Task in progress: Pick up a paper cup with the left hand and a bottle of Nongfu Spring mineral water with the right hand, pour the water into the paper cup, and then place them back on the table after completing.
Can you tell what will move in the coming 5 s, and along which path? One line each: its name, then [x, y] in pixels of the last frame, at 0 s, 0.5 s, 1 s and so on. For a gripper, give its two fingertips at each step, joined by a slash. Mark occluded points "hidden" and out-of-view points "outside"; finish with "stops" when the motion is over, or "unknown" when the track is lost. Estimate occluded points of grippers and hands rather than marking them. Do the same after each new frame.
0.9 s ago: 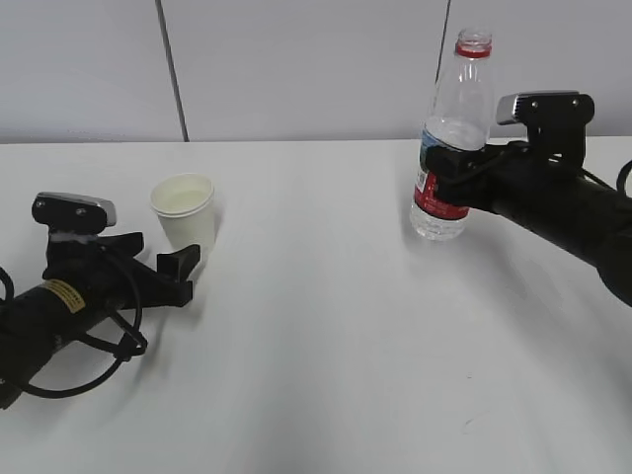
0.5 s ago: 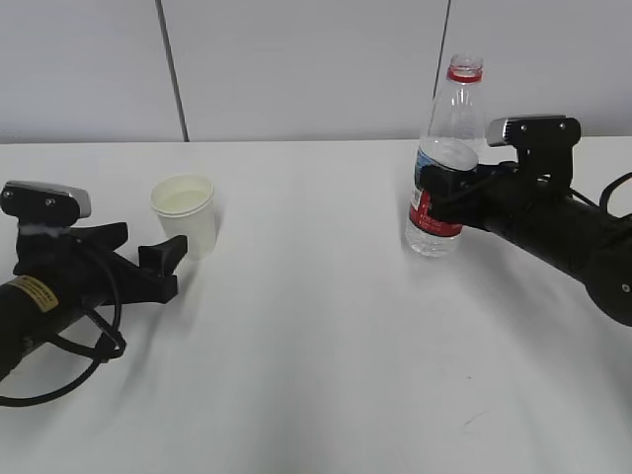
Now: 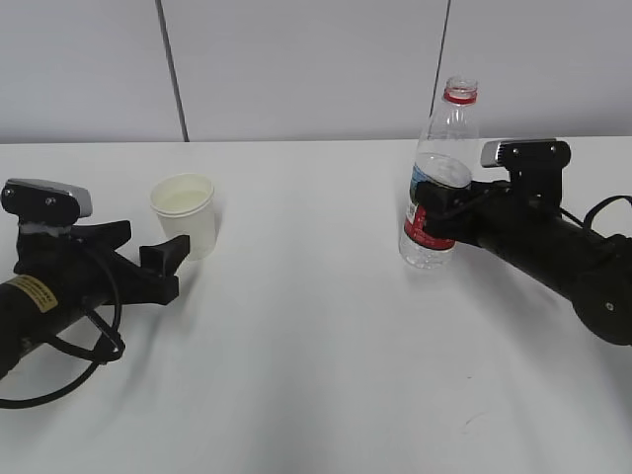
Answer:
robot's left gripper: [140, 232]/[181, 241] [141, 232]/[181, 242] [141, 232]/[181, 242] [143, 232]/[183, 243] [147, 233]/[186, 244] [139, 211]/[180, 223] [119, 186]/[161, 195] [89, 129]/[134, 136] [48, 95]/[97, 96] outside/[24, 176] outside/[15, 177]
robot's right gripper: [423, 191]/[448, 187] [422, 190]/[448, 186] [415, 192]/[455, 184] [427, 202]/[469, 195] [436, 228]/[480, 220] [465, 203]/[514, 193] [516, 125]/[575, 114] [566, 31]/[630, 24] [601, 14]/outside outside outside

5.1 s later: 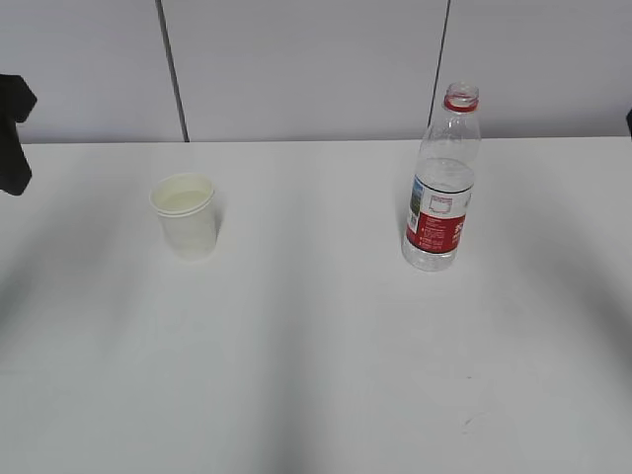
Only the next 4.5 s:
robot's left gripper: outside/[10, 172] outside outside stops

